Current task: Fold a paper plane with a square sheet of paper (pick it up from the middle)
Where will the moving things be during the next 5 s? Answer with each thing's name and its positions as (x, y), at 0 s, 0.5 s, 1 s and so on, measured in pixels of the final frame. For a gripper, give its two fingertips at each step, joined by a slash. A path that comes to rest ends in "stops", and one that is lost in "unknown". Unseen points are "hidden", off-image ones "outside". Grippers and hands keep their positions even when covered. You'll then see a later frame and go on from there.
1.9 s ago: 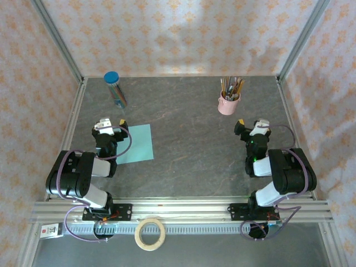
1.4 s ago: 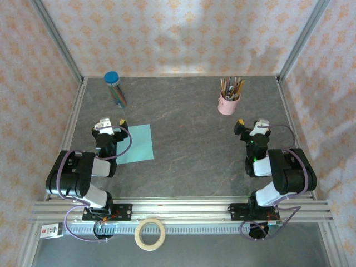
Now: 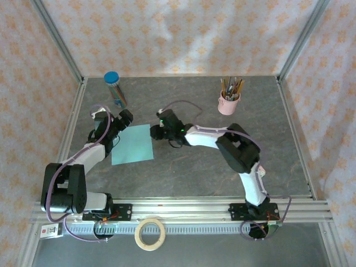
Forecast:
light blue square paper: (132, 145) (132, 144) (170, 144) (176, 145) (181, 147) (185, 149) (185, 149) (186, 143) (188, 137) (189, 132) (187, 135)
robot's left gripper: (115, 124)/(128, 114) (114, 126)/(127, 115) (125, 123)/(139, 114) (155, 131)/(173, 128) (176, 140)/(193, 143) (179, 141)/(195, 145) (180, 142)/(194, 145) (180, 141)/(193, 145) (178, 137)/(184, 138) (185, 127)/(189, 126) (179, 136)/(183, 136)
robot's right gripper: (152, 132)/(155, 132) (142, 139)/(144, 138) (181, 141)/(184, 141) (191, 130)/(206, 136) (215, 128)/(231, 138) (216, 128)/(231, 139) (216, 130)/(231, 140) (217, 129)/(231, 140) (216, 125)/(230, 137) (210, 120)/(221, 129) (203, 133)/(206, 135)

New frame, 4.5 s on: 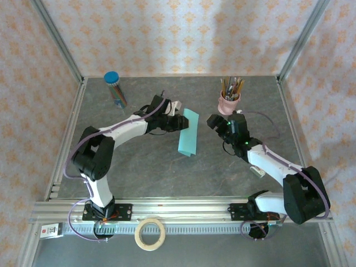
light blue square paper: (189, 132) (187, 135) (185, 139) (183, 142) stops
robot's left gripper: (185, 126)/(189, 125) (179, 136)/(183, 136) (177, 137)/(181, 137) (176, 137)/(180, 137) (168, 139)/(177, 137) (170, 142)/(177, 140) stops
robot's right gripper: (210, 120)/(221, 129) (204, 133)/(207, 135) (189, 139)/(189, 139) (188, 142)/(188, 142) (188, 142)/(188, 142) (188, 142)/(188, 142) (197, 127)/(199, 128) (201, 129)/(202, 131) (201, 131)/(202, 132) (200, 133)/(201, 134) (199, 134)/(200, 135)

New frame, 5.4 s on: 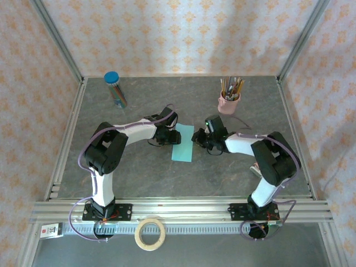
robot's left gripper: (169, 143)/(178, 143) (169, 143)/(178, 143) (169, 143)/(178, 143) (169, 143)/(178, 143) (169, 143)/(178, 143) (169, 141)/(179, 141) (177, 130)/(181, 129) (183, 140)/(183, 140) (180, 141)/(180, 141) (168, 136)/(168, 136) (181, 139)/(181, 139)
robot's right gripper: (193, 139)/(194, 140) (189, 142)/(190, 143) (188, 140)/(189, 140) (188, 140)/(189, 140) (187, 142)/(188, 142) stops

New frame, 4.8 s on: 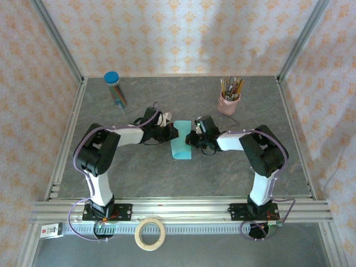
robot's left gripper: (179, 135)/(179, 135) (176, 137)/(176, 137) (174, 131)/(174, 131) (179, 132)/(179, 132) (168, 124)/(168, 124) (181, 127)/(181, 127) (170, 123)/(170, 123) (178, 123)/(179, 123) (173, 122)/(173, 122) (176, 135)/(176, 135) (179, 141)/(179, 141)

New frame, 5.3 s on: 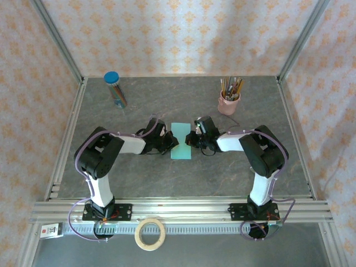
robot's left gripper: (178, 144)/(178, 144) (167, 145)/(167, 145) (178, 148)/(178, 148) (166, 152)/(166, 152) (176, 152)/(176, 152) (164, 154)/(164, 154) (164, 136)/(166, 134) (170, 131)/(176, 126) (175, 129)/(180, 125) stops
robot's right gripper: (188, 144)/(188, 144) (188, 144)/(188, 144) (188, 144)/(188, 144) (188, 144)/(188, 144) (188, 144)/(188, 144) (188, 144)/(188, 144) (184, 139)/(185, 139) (191, 131)/(196, 133) (195, 141)/(200, 144) (193, 145)/(198, 147) (191, 149)/(195, 151)

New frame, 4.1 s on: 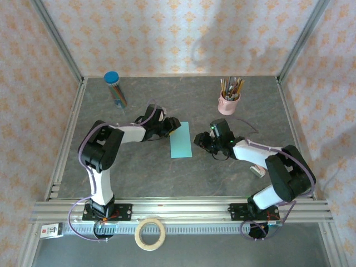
robot's right gripper: (195, 142)/(200, 144) (193, 146)/(197, 149) (191, 149)/(195, 151) (190, 150)/(194, 152) (189, 152)/(192, 153) (189, 152)/(193, 154) (186, 149)/(188, 150) (188, 151)/(190, 152) stops

